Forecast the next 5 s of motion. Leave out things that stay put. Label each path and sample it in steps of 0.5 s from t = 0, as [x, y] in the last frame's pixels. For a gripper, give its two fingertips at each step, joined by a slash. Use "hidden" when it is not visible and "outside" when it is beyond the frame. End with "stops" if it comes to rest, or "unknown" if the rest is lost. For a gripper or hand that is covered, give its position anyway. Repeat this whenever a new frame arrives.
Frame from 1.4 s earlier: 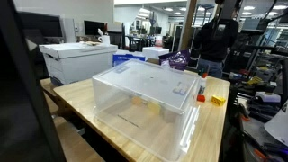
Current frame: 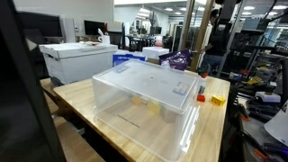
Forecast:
gripper: [214, 40]/[217, 39] [214, 40]/[217, 39] [214, 40]/[217, 39] [214, 40]/[217, 39] [218, 30]/[226, 24] [227, 18]/[241, 8] [236, 10]/[250, 4] [236, 9]/[250, 3] [229, 10]/[241, 6] [219, 20]/[222, 19] [210, 24]/[210, 23]

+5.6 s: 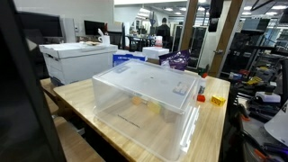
gripper: [211, 31]/[212, 32] [199, 37]/[198, 39] [192, 40]/[190, 41] [187, 39]/[185, 37] [180, 43]/[180, 41] [174, 49]/[173, 47] [167, 52]/[166, 50] [164, 58]/[163, 57] [163, 63]/[162, 63] [162, 67]/[161, 67] [161, 67]/[161, 66]

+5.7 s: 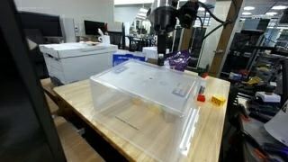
clear plastic bin: [147, 106] [147, 106] [147, 106] [147, 106] [148, 107] [150, 107] [157, 109] [157, 109] [158, 110] stops
gripper: [161, 66]/[161, 66] [162, 66]/[161, 65] [163, 65]/[161, 64] [165, 66]/[162, 65] [166, 70]/[164, 69] [167, 71]/[166, 71] [171, 72]/[171, 70] [172, 71]/[172, 69] [174, 72]/[174, 70] [178, 74]/[178, 70] [178, 72]/[178, 69]

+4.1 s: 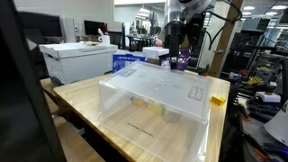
gripper: [175, 73]/[175, 70] [178, 74]/[178, 70] [178, 70]/[178, 67] [178, 62]/[178, 59] [179, 56]/[178, 51] [182, 50]/[179, 46] [185, 49]/[182, 45] [194, 56]/[190, 52] [202, 62]/[199, 59] [210, 57]/[206, 54] [210, 55]/[208, 52]

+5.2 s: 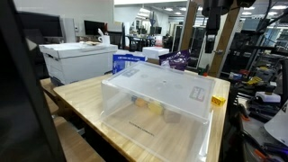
clear plastic bin: [160, 110] [160, 110] [160, 110] [160, 110] [160, 108] [161, 105] [162, 101] [163, 99] [166, 97] [169, 95] [173, 93]
gripper: [209, 53]/[209, 51] [200, 48]/[206, 45] [187, 60]/[195, 58] [179, 71]/[185, 72] [176, 76]/[178, 81] [177, 76]/[176, 82] [178, 75]/[174, 81] [181, 74]/[173, 79] [184, 73]/[176, 79] [191, 74]/[181, 79] [194, 73]/[184, 78]

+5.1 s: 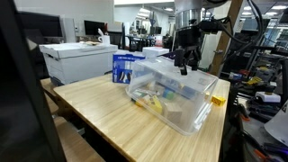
clear plastic bin: [174, 92] [175, 91] [176, 90] [178, 89] [180, 88] [181, 87] stops
orange block: [141, 102] [143, 101] [145, 101] [148, 100] [150, 100] [151, 100] [153, 99] [154, 99] stops
yellow wedge block: [155, 106] [157, 105] [159, 104] [163, 102] [165, 102] [166, 101] [167, 100] stops
wooden cube: [172, 113] [175, 111] [178, 109] [181, 106] [182, 105] [183, 103] [184, 102] stops
dark teal block: [137, 97] [138, 96] [140, 96] [142, 96] [144, 96] [145, 96] [147, 96] stops
red toy brick: [201, 98] [201, 98] [201, 97] [201, 95] [201, 94] [201, 93] stops
gripper: [195, 72]/[184, 78] [197, 72]/[186, 76] [200, 71]/[188, 75] [203, 70]/[191, 74] [204, 69]/[192, 73] [205, 69]/[193, 72] [205, 68]/[193, 72] stops

